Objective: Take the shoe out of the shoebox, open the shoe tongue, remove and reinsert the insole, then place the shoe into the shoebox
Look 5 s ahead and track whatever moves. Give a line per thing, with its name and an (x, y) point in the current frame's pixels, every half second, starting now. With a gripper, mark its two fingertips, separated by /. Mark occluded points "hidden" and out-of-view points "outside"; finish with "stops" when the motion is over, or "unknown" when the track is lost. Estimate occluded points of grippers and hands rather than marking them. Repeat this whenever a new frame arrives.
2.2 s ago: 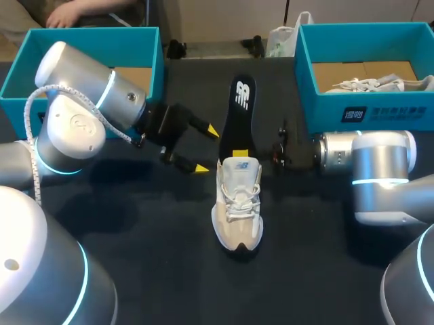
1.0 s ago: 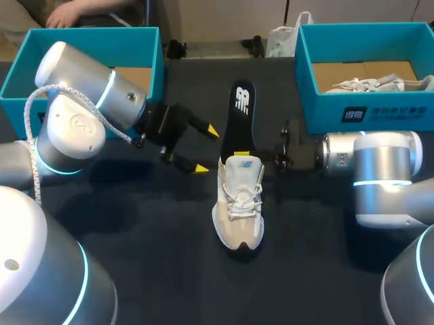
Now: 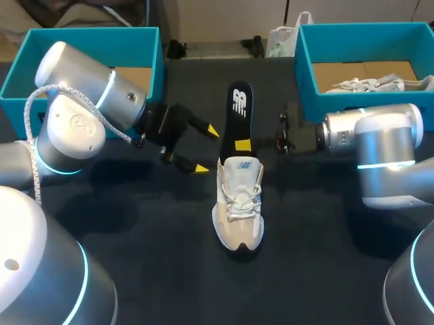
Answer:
black insole: (237, 132) (237, 147) (238, 148) (237, 148) (235, 162) (236, 163) (236, 166) (236, 172) (237, 175) (237, 180) (237, 188)
robot's right gripper: (236, 147)/(236, 147) (234, 165)/(235, 165) (234, 160)/(235, 159) (233, 150)/(234, 149) (232, 164)/(232, 164) (233, 162)/(233, 162) (234, 154)/(234, 154) (233, 167)/(233, 167) (232, 160)/(233, 160) (235, 160)/(235, 160) (234, 168)/(234, 168)

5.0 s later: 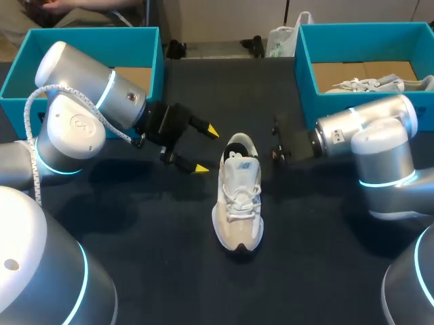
robot's left gripper: (215, 140)/(207, 170) (215, 140)/(207, 170) (215, 140)/(207, 170) (215, 140)/(207, 170) (215, 140)/(207, 170) (215, 140)/(207, 170) (215, 140)/(207, 170) (215, 140)/(207, 170) (207, 130)/(192, 159) (184, 104)/(173, 136) (169, 95)/(163, 127)
robot's right gripper: (234, 168)/(234, 168) (235, 156)/(236, 155) (237, 157)/(237, 157) (236, 163)/(237, 164) (234, 149)/(237, 150) (239, 130)/(242, 130) (256, 116)/(261, 116) (260, 109)/(261, 109) (261, 108)/(261, 108) (261, 117)/(261, 117) (250, 131)/(250, 131)

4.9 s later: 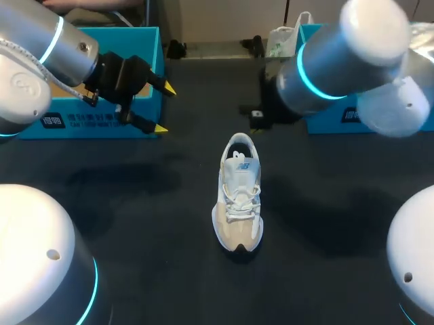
robot's left gripper: (172, 97)/(165, 130) (159, 84)/(156, 117) (145, 73)/(145, 105) stops
robot's right gripper: (252, 129)/(252, 129) (247, 141)/(247, 141) (241, 149)/(241, 149) (236, 158)/(236, 158) (237, 170)/(237, 170) (240, 182)/(240, 182) (240, 172)/(240, 172) (238, 170)/(238, 170) (238, 158)/(238, 158) (235, 162)/(235, 162) (242, 163)/(242, 163)

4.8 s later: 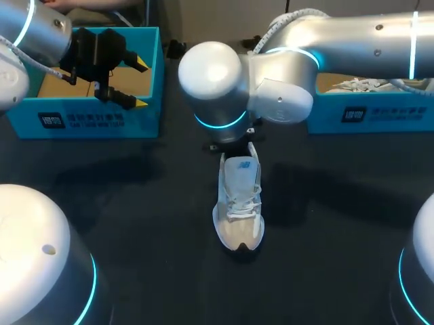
robot's right gripper: (238, 158)/(238, 158) (238, 169)/(238, 169) (237, 170)/(237, 170) (241, 174)/(241, 174) (236, 174)/(245, 174) (221, 174)/(255, 176) (223, 174)/(258, 175) (222, 168)/(258, 169) (224, 160)/(262, 160) (231, 171)/(255, 170) (234, 173)/(247, 172)

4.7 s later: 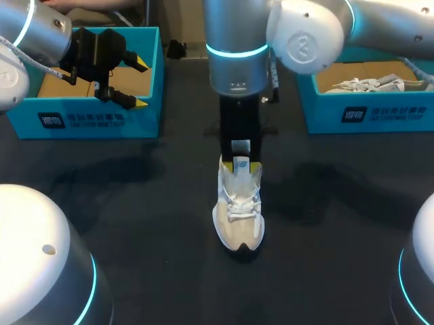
robot's right gripper: (234, 172)/(249, 172) (238, 173)/(247, 172) (235, 169)/(248, 168) (239, 166)/(254, 165) (232, 145)/(264, 129) (232, 146)/(259, 122) (229, 142)/(241, 112) (236, 150)/(238, 119) (242, 155)/(243, 126) (242, 151)/(242, 138) (241, 147)/(241, 143)

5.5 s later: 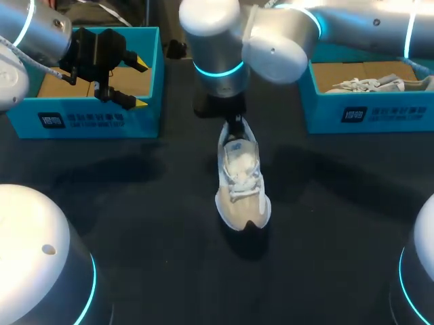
white and beige sneaker: (241, 174) (245, 146) (257, 132) (269, 118) (281, 105) (336, 75) (378, 53) (382, 50) (395, 45) (420, 35) (418, 32)
black insole: (241, 177) (244, 148) (256, 135) (268, 121) (279, 108) (334, 78) (375, 56) (379, 53) (393, 48) (418, 39) hidden
robot's right gripper: (239, 132)/(239, 128) (241, 98)/(240, 94) (261, 64)/(261, 59) (271, 54)/(271, 49) (275, 55)/(275, 50) (321, 31)/(321, 27) (362, 13)/(361, 9) (363, 13)/(362, 9) (380, 6)/(380, 3) (406, 4)/(405, 1) (421, 2)/outside

